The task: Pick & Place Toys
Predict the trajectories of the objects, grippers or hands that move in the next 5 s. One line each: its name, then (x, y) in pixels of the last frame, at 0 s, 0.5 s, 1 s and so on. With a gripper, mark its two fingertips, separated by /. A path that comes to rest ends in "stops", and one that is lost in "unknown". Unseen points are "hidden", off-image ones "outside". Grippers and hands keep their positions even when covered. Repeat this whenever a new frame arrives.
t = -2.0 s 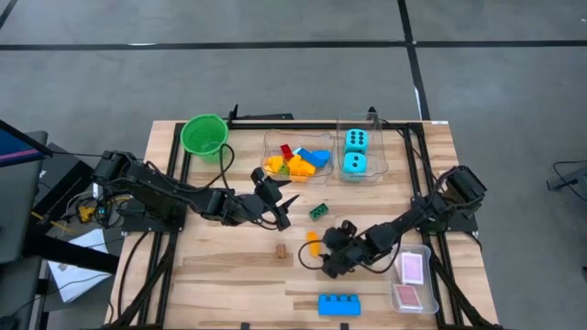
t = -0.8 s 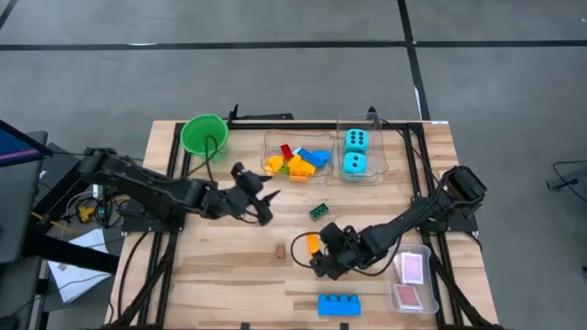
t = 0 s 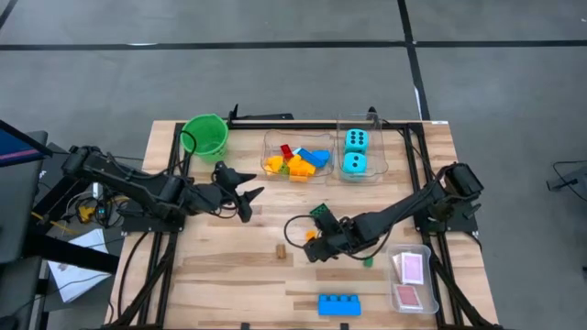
orange toy block: (312, 239) (304, 218) hidden hidden hidden hidden (297, 217) (297, 217) (296, 218) (295, 220) hidden
robot's right gripper: (308, 243)/(321, 234) (302, 250)/(315, 240) (296, 236)/(308, 225) (285, 220)/(299, 208) (292, 229)/(299, 208) (299, 224)/(297, 202) (298, 219)/(293, 197) (297, 221)/(292, 199) (299, 225)/(294, 205) (299, 226)/(297, 213) (305, 244)/(304, 229)

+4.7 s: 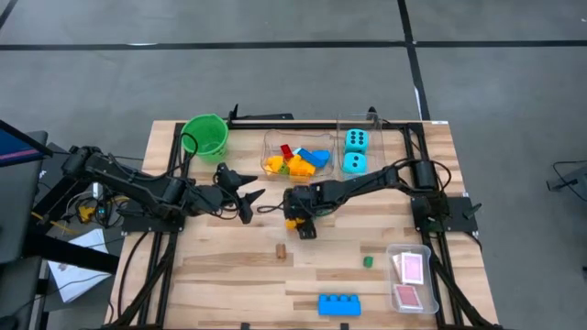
orange toy block: (294, 221) hidden hidden (316, 217) hidden (308, 139) (309, 145) stops
robot's right gripper: (300, 232)/(298, 219) (307, 249)/(307, 233) (319, 246)/(322, 231) (310, 204)/(316, 188) (303, 160)/(310, 145) (305, 147)/(313, 134) (306, 152)/(313, 140) stops

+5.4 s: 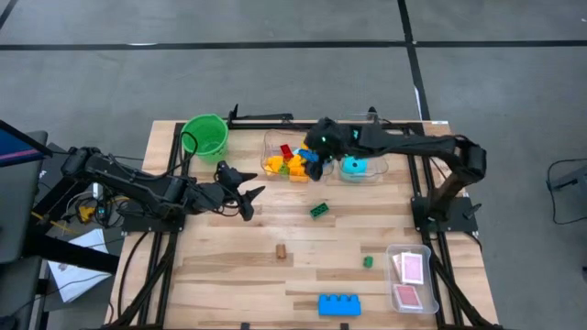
robot's right gripper: (301, 164)/(309, 147) (302, 214)/(305, 192) (314, 243)/(318, 219) (331, 241)/(339, 219) (332, 235)/(340, 214) (355, 248)/(366, 229) (368, 269)/(372, 246) (363, 270)/(366, 247) (368, 271)/(369, 252) stops

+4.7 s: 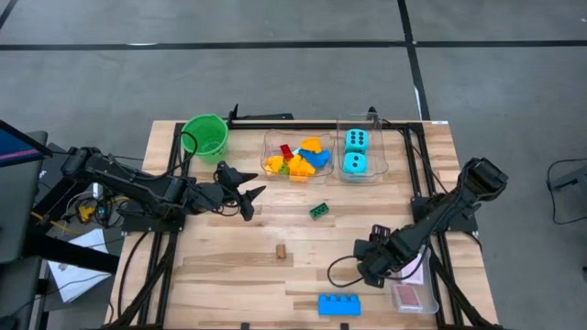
small green block: hidden hidden hidden hidden hidden hidden hidden (325, 183) (321, 159) hidden hidden
robot's right gripper: (367, 268)/(369, 250) (368, 268)/(371, 250) (367, 268)/(370, 251) (365, 261)/(367, 252) (365, 261)/(367, 252) (355, 253)/(355, 245) (339, 235)/(339, 226) (321, 186)/(323, 178) (318, 160)/(322, 153) (314, 163)/(318, 156) (314, 163)/(318, 157)

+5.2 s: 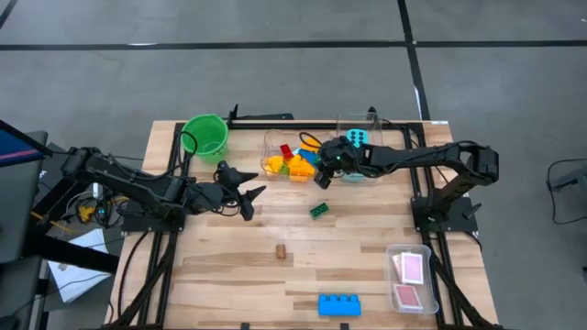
robot's right gripper: (314, 164)/(318, 157) (313, 165)/(320, 156) (312, 169)/(319, 157) (311, 197)/(313, 183) (320, 227)/(318, 212) (317, 219)/(317, 205) (317, 217)/(316, 203) (317, 217)/(316, 203) (317, 218)/(316, 204) (318, 219)/(317, 206) (318, 218)/(318, 209)

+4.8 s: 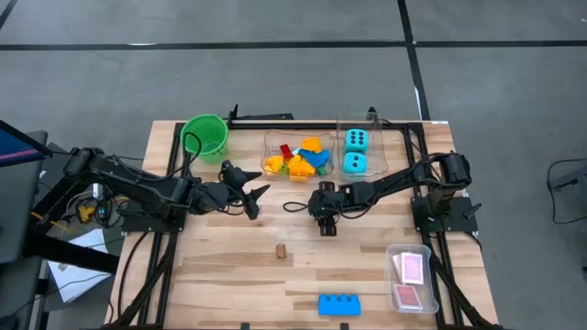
dark green studded brick: hidden hidden (312, 164) (317, 149) (319, 149) hidden hidden hidden (320, 169) stops
robot's left gripper: (263, 174)/(270, 184) (263, 174)/(270, 185) (263, 173)/(270, 184) (263, 173)/(270, 184) (263, 173)/(270, 184) (263, 172)/(270, 183) (263, 172)/(270, 184) (280, 230)/(277, 245) (290, 240)/(284, 259) (289, 242)/(285, 262) (285, 239)/(284, 261)
robot's right gripper: (318, 219)/(318, 206) (319, 217)/(319, 210) (303, 188)/(306, 180) (311, 149)/(315, 143) (310, 155)/(315, 149) (310, 156)/(315, 149) (305, 163)/(310, 155) (311, 203)/(313, 191) (318, 219)/(320, 203) stops

